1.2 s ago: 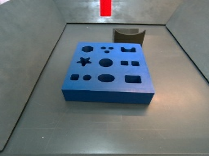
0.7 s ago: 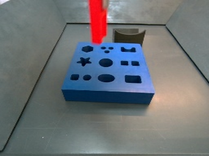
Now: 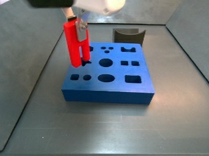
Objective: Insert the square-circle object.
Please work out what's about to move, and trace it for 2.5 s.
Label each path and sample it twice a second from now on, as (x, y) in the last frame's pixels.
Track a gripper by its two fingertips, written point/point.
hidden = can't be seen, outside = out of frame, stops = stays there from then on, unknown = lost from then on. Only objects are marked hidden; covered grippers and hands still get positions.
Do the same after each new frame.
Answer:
red square-circle peg: (77, 42) (77, 48) (76, 57) (75, 63) (77, 62) (77, 68)
robot gripper: (82, 40)/(75, 35) (80, 47)/(76, 42) (76, 56)/(75, 50) (73, 63)/(74, 57) (76, 62)/(77, 57) (75, 68)/(77, 63)

